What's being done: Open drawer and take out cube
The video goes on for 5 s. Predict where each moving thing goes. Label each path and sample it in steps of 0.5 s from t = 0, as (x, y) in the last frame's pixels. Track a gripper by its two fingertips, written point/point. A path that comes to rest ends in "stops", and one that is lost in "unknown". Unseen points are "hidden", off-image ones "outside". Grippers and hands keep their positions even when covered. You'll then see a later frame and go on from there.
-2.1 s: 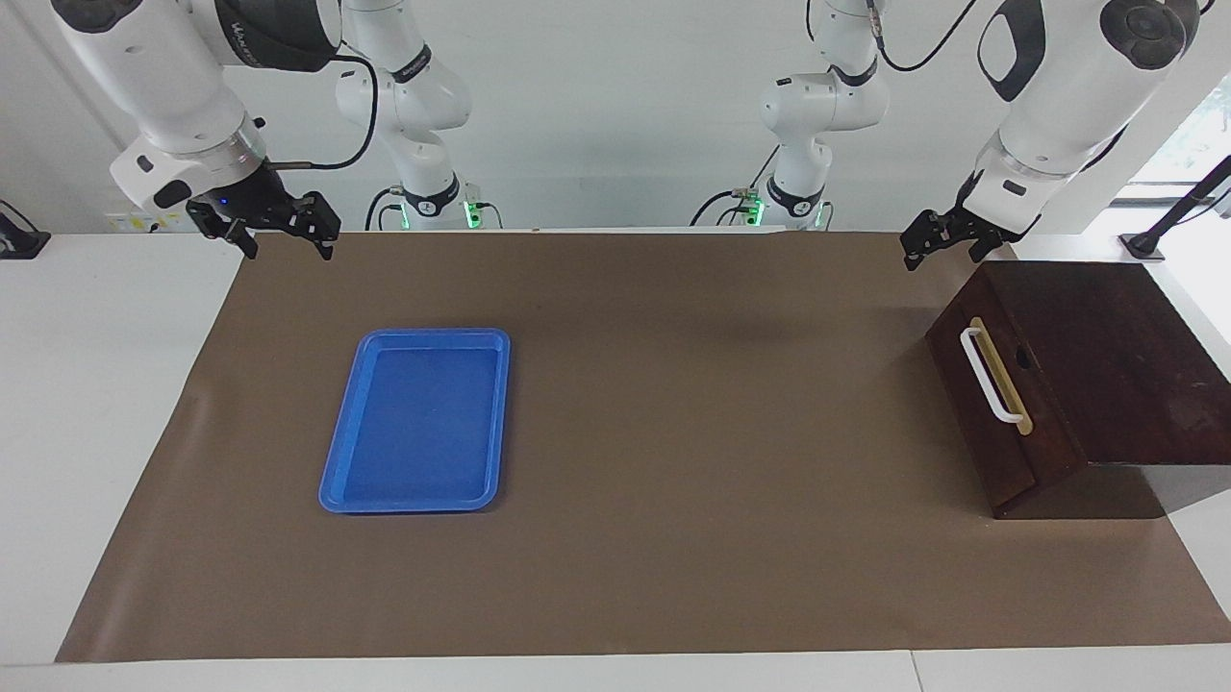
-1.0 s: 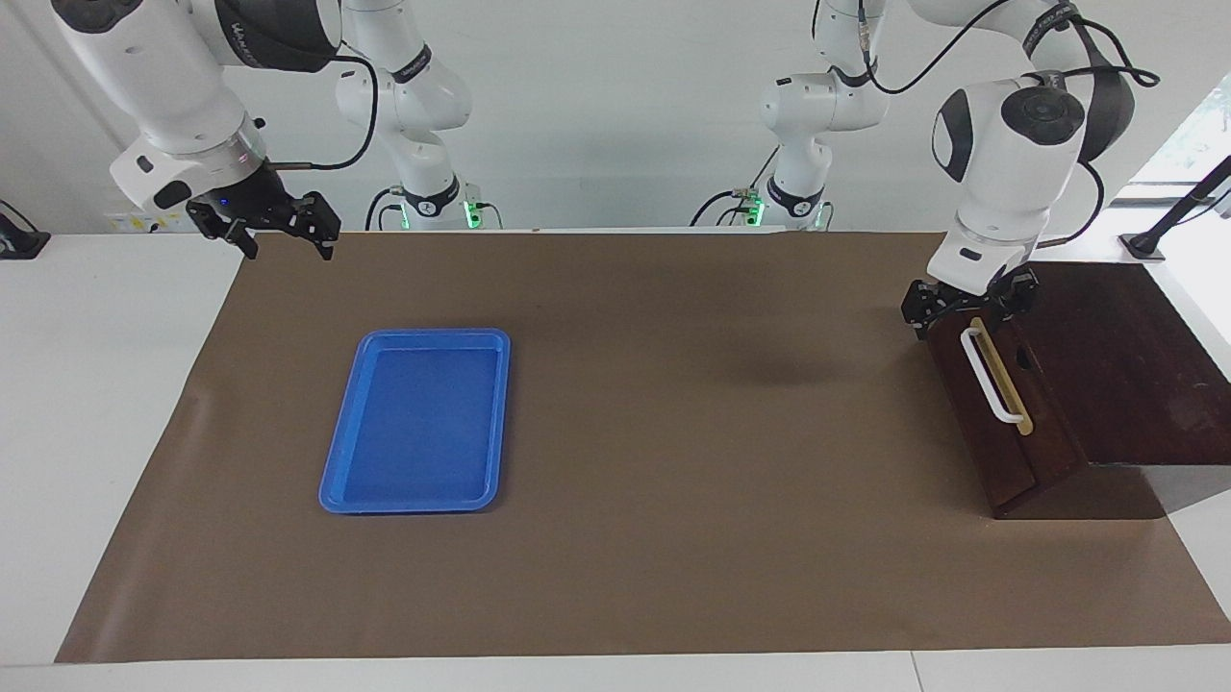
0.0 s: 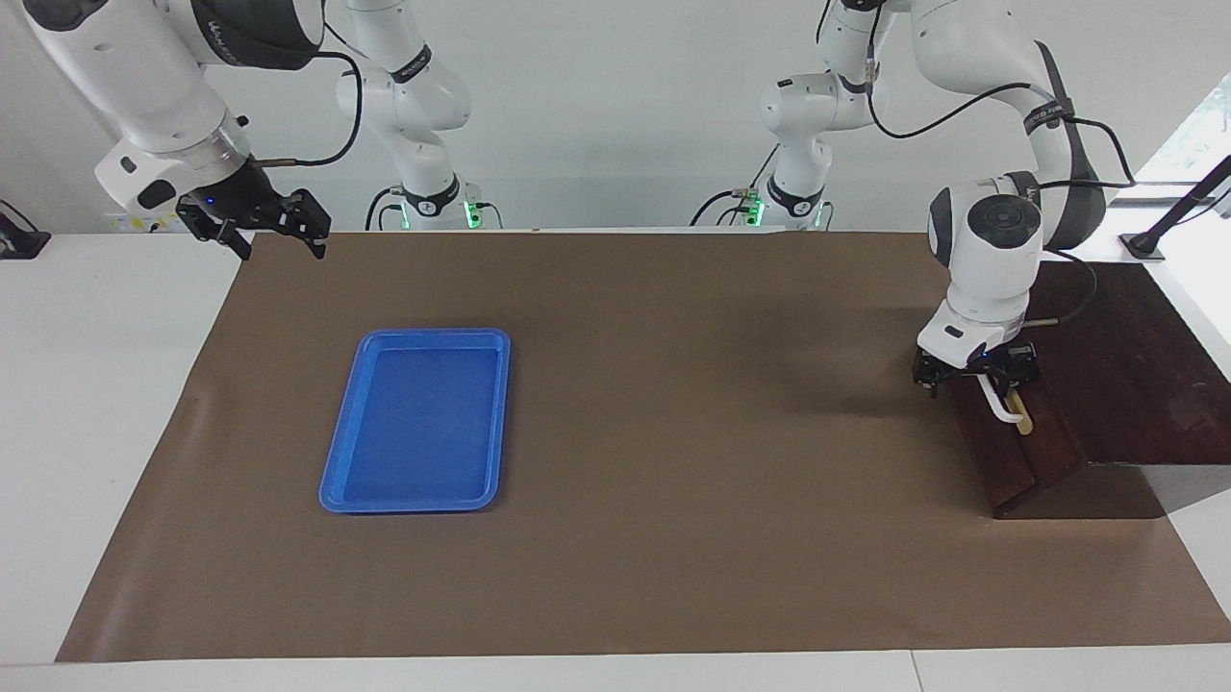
wooden drawer with white handle: (1077, 383) (1031, 382) (966, 381) stops
yellow cube: hidden (1016, 361) (944, 358) (944, 358) (944, 357) (944, 355) (944, 354) (940, 356) (940, 354) (934, 346) (784, 323)
robot's left gripper: (937, 394)/(1001, 392) (875, 401)/(937, 401) (820, 393)/(880, 393) (907, 366)/(972, 353) (951, 385)/(992, 355) (943, 382)/(977, 349) (947, 381)/(980, 349) (947, 381)/(981, 349) (942, 378)/(966, 356) (961, 365)/(982, 345) (803, 341)/(816, 316)
robot's right gripper: (248, 254)/(317, 253) (250, 254)/(319, 253) (252, 254)/(321, 253) (250, 254)/(320, 253) (252, 254)/(321, 253) (268, 257)/(334, 258) (368, 270)/(419, 284) (458, 300)/(497, 327) (474, 307)/(511, 337) stops

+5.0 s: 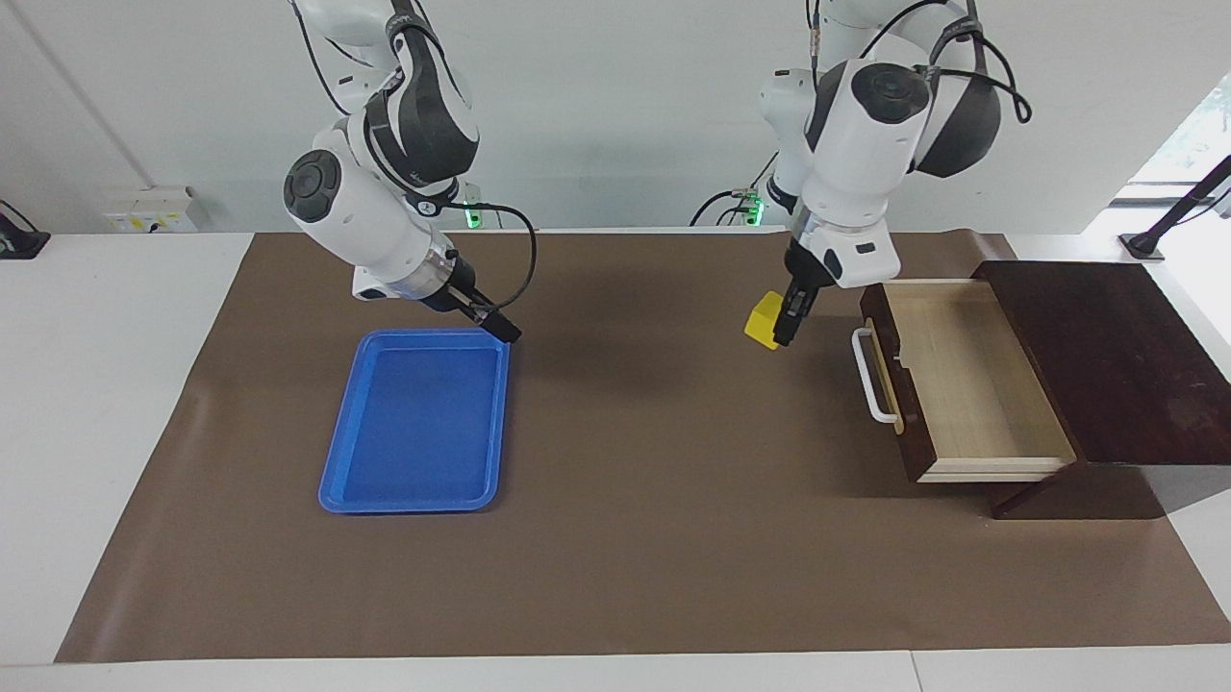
yellow cube: (769, 321) (656, 326) (626, 329) (622, 333) (619, 330) (620, 334) (621, 334) (629, 336) (629, 331) (616, 331) (501, 378)
robot's left gripper: (787, 342)/(798, 316) (659, 338)/(659, 313) (641, 348)/(634, 324) (645, 351)/(633, 327) (637, 347)/(625, 323) (641, 349)/(629, 325) (642, 350)/(630, 326) (648, 353)/(636, 329) (652, 350)/(636, 322) (761, 385)/(741, 342) (900, 397)/(872, 353)
robot's right gripper: (480, 305)/(515, 336) (497, 306)/(528, 340) (536, 307)/(558, 347) (580, 324)/(594, 368) (625, 313)/(645, 356) (601, 329)/(619, 371) (604, 325)/(624, 367) (612, 333)/(624, 359) (612, 327)/(624, 352) (602, 326)/(612, 352) (480, 366)/(480, 396)

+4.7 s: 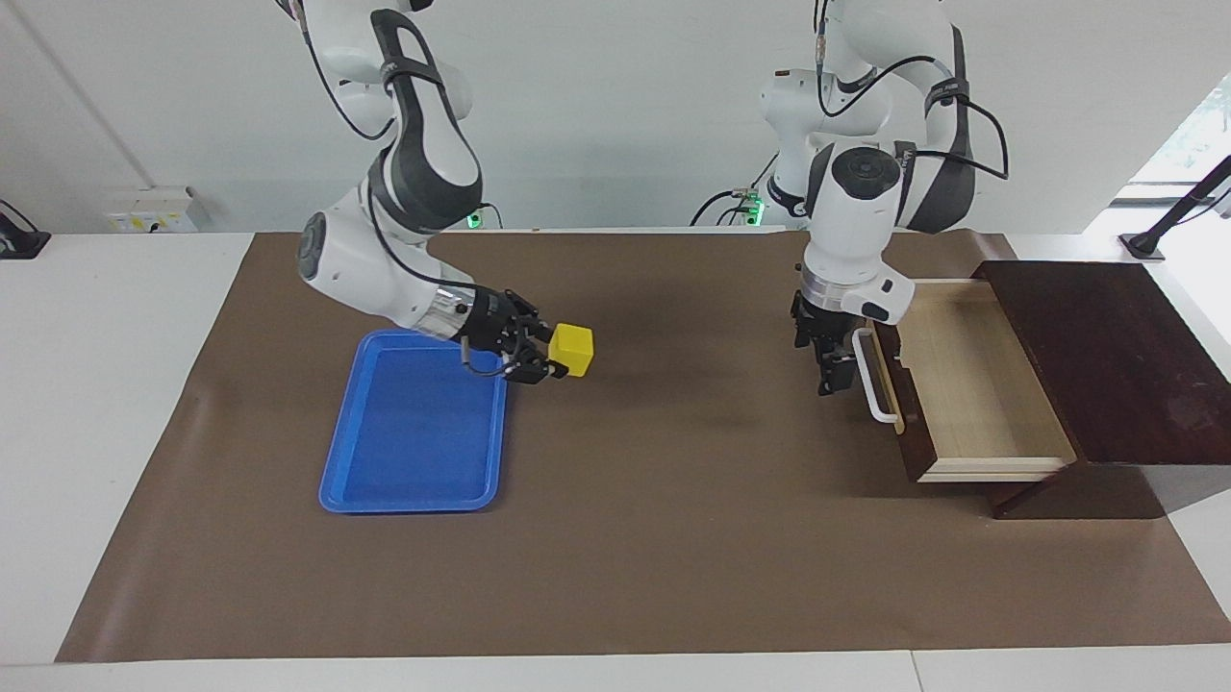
wooden drawer with white handle: (966, 381) (991, 381) (1077, 383) stops
yellow cube: (569, 350) (457, 399) (450, 442) (456, 444) stops
robot's left gripper: (828, 393)/(805, 349) (932, 399)/(906, 354) (1034, 399)/(1003, 354) (1021, 398)/(999, 351) (949, 333)/(974, 294) (886, 289)/(937, 268) (868, 295)/(922, 278) (874, 288)/(929, 272) (876, 284)/(933, 272) (909, 273)/(965, 258) (915, 274)/(971, 259)
robot's right gripper: (558, 343)/(563, 371) (451, 393)/(448, 423) (445, 434)/(444, 464) (450, 437)/(452, 466) (454, 436)/(456, 465) (446, 425)/(450, 473) (412, 392)/(430, 433) (321, 330)/(377, 339) (273, 276)/(343, 271) (265, 277)/(333, 274) (255, 268)/(324, 267)

